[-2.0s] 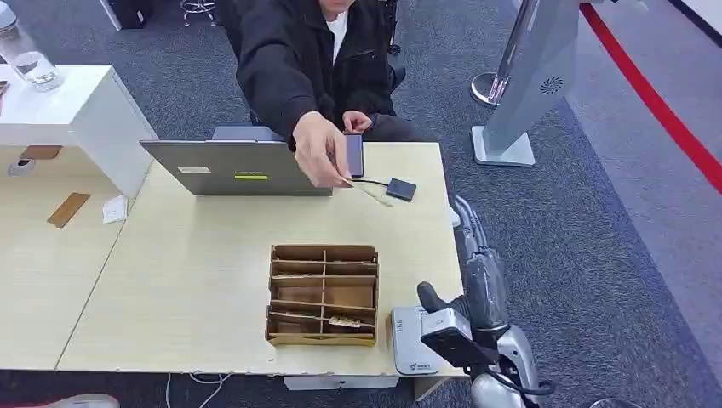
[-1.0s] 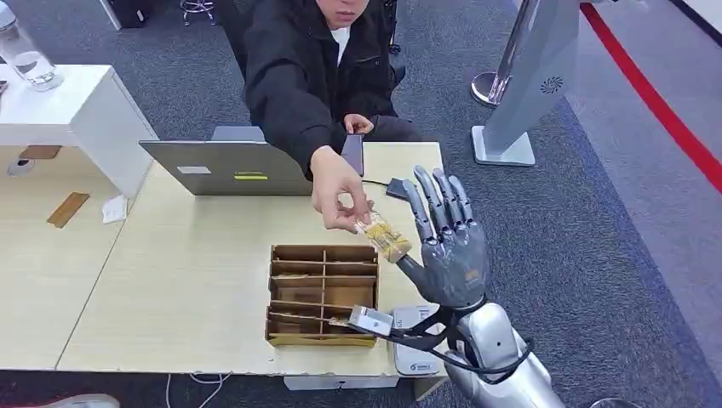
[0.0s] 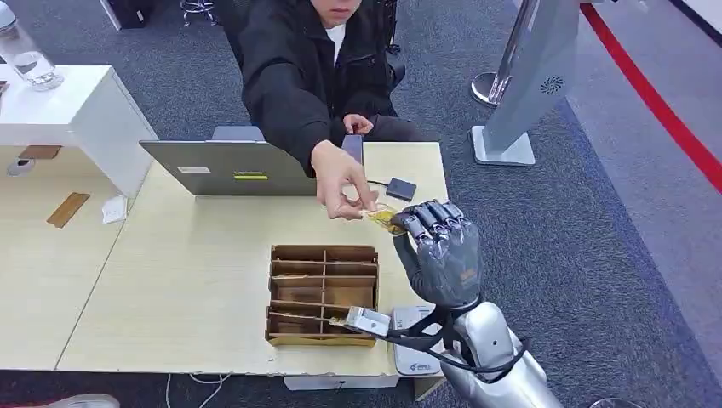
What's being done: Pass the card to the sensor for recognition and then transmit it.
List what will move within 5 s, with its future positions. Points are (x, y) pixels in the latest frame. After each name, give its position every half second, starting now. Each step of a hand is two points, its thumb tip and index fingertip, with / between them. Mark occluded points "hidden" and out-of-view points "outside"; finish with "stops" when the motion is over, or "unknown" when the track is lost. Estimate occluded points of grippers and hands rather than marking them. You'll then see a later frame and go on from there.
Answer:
yellow patterned card: (386, 219) (389, 220) (389, 225) (389, 234) (392, 252) (396, 272) (398, 284) (398, 292) (397, 295) (395, 304) (398, 309)
robot hand: (397, 231)/(395, 220) (398, 229)/(396, 218) (397, 231)/(396, 219) (397, 238)/(397, 224) (403, 255)/(405, 239) (409, 274)/(414, 257) (412, 285)/(419, 268) (411, 292)/(419, 275) (411, 295)/(419, 278) (408, 303)/(414, 286) (409, 308)/(415, 290)
human hand on the left: (361, 213)/(372, 208) (338, 124)/(349, 118) (336, 104)/(341, 108) (345, 126)/(343, 141) (345, 123)/(341, 137) (346, 121)/(337, 142) (346, 121)/(337, 147) (351, 121)/(344, 150) (360, 127)/(355, 158) stops

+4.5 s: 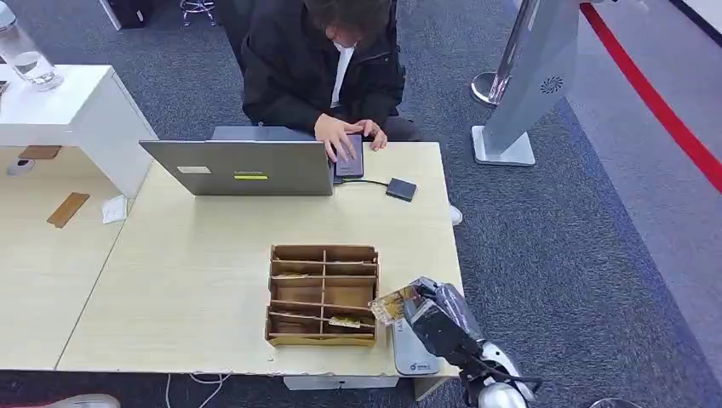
yellow patterned card: (395, 304) (398, 309) (402, 314) (403, 319) (405, 323) (408, 327) (416, 328) (420, 327) (422, 325) (425, 320) (426, 318)
robot hand: (408, 303)/(414, 286) (409, 308)/(415, 290) (413, 313)/(418, 295) (416, 317)/(420, 300) (418, 321)/(422, 304) (421, 325)/(425, 308) (429, 325)/(433, 309) (433, 324)/(437, 307) (435, 320)/(439, 303) (437, 316)/(441, 299) (438, 313)/(442, 297)
human hand on the left: (360, 127)/(355, 157) (357, 127)/(352, 153) (351, 122)/(346, 145) (335, 114)/(332, 133) (320, 106)/(318, 121) (312, 100)/(313, 111) (334, 100)/(335, 108) (342, 103)/(347, 111) (344, 107)/(350, 115) stops
human hand on the right: (349, 130)/(365, 135) (348, 130)/(365, 135) (346, 123)/(363, 126) (340, 82)/(350, 81) (333, 41)/(338, 36) (326, 15)/(324, 6) (317, 18)/(314, 11) (320, 26)/(315, 20) (330, 34)/(324, 30) (345, 43)/(344, 34) (352, 77)/(358, 69)

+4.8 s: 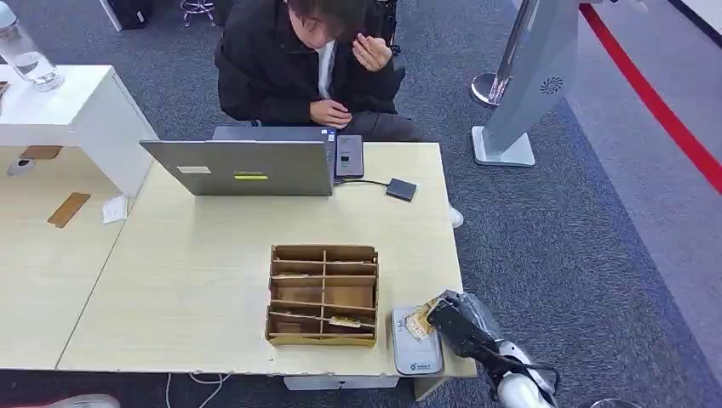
yellow patterned card: (426, 318) (426, 318) (426, 318) (426, 318) (427, 317) (428, 317) (428, 312) (427, 304) (427, 296) (426, 282) (417, 267)
robot hand: (438, 313)/(442, 298) (438, 312)/(442, 297) (438, 312)/(442, 296) (438, 312)/(442, 296) (438, 313)/(443, 297) (439, 313)/(443, 297) (439, 310)/(444, 294) (438, 305)/(445, 287) (438, 300)/(445, 281) (436, 285)/(445, 268) (428, 270)/(436, 253)
human hand on the left: (344, 109)/(350, 117) (344, 109)/(350, 117) (344, 109)/(349, 117) (344, 109)/(349, 117) (344, 109)/(349, 117) (344, 109)/(349, 117) (338, 105)/(342, 111) (327, 98)/(331, 102) (316, 90)/(320, 92) (333, 100)/(333, 110) (359, 144)/(355, 163)
human hand on the right: (354, 50)/(359, 36) (349, 117)/(358, 118) (346, 131)/(360, 136) (344, 132)/(364, 139) (343, 132)/(366, 141) (342, 133)/(367, 143) (343, 131)/(368, 143) (346, 128)/(367, 140) stops

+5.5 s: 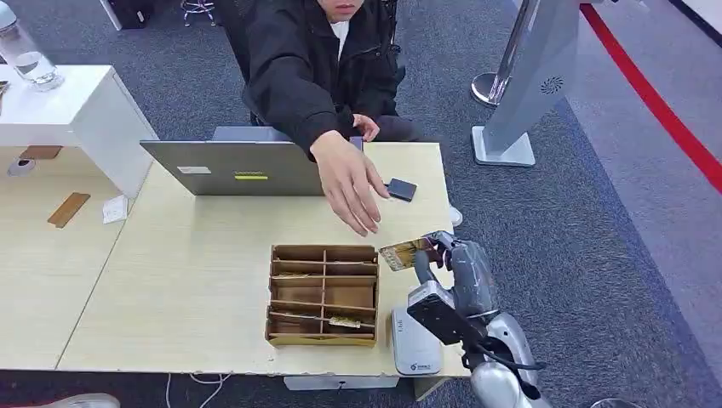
yellow patterned card: (407, 252) (387, 233) (366, 214) (339, 154) (315, 84) (312, 114) (262, 131) (235, 134) stops
robot hand: (420, 255)/(425, 238) (392, 240)/(398, 220) (365, 225)/(371, 203) (344, 230)/(360, 180) (332, 249)/(361, 160) (326, 259)/(354, 171) (323, 271)/(339, 188) (322, 280)/(324, 204) (321, 287)/(314, 214) (323, 292)/(310, 223) (330, 296)/(313, 230)
human hand on the left: (387, 195)/(378, 222) (371, 199)/(366, 221) (356, 202)/(353, 220) (337, 158)/(336, 162) (322, 92)/(320, 85) (322, 112)/(320, 120) (287, 120)/(277, 137) (292, 117)/(282, 135) (340, 109)/(340, 134) stops

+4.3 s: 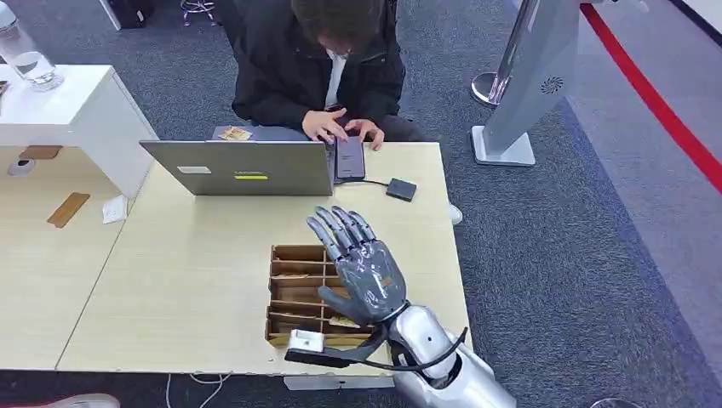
robot hand: (320, 291)/(309, 220) (327, 294)/(312, 227) (334, 298)/(315, 234) (336, 298)/(316, 236) (340, 290)/(323, 231) (341, 282)/(327, 233) (341, 277)/(329, 235) (337, 272)/(326, 236) (330, 267)/(320, 235) stops
human hand on the left: (344, 112)/(345, 137) (342, 111)/(342, 139) (340, 110)/(338, 140) (342, 110)/(343, 139) (342, 114)/(340, 141) (348, 117)/(346, 148) (354, 123)/(352, 154) (357, 127)/(356, 158) (358, 128)/(358, 160) (356, 126)/(355, 159) (347, 121)/(345, 155)

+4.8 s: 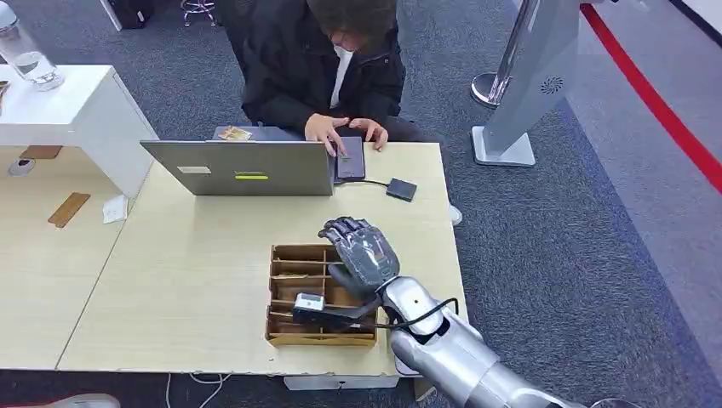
robot hand: (329, 268)/(319, 233) (335, 269)/(325, 233) (340, 270)/(330, 233) (345, 271)/(335, 232) (349, 271)/(341, 241) (350, 272)/(342, 241) (347, 273)/(343, 243) (347, 273)/(345, 245) (347, 273)/(345, 245) (348, 272)/(346, 249) (348, 272)/(347, 254)
human hand on the left: (347, 121)/(346, 156) (345, 121)/(343, 154) (343, 121)/(339, 153) (341, 121)/(335, 152) (303, 106)/(296, 133) (259, 99)/(249, 123) (237, 107)/(219, 125) (239, 101)/(228, 110) (248, 121)/(237, 132) (230, 128)/(220, 137) (212, 135)/(202, 142)
human hand on the right: (350, 125)/(368, 140) (348, 125)/(367, 140) (347, 126)/(367, 141) (345, 126)/(367, 141) (337, 141)/(365, 157) (337, 145)/(364, 157) (341, 139)/(365, 147) (343, 136)/(354, 134) stops

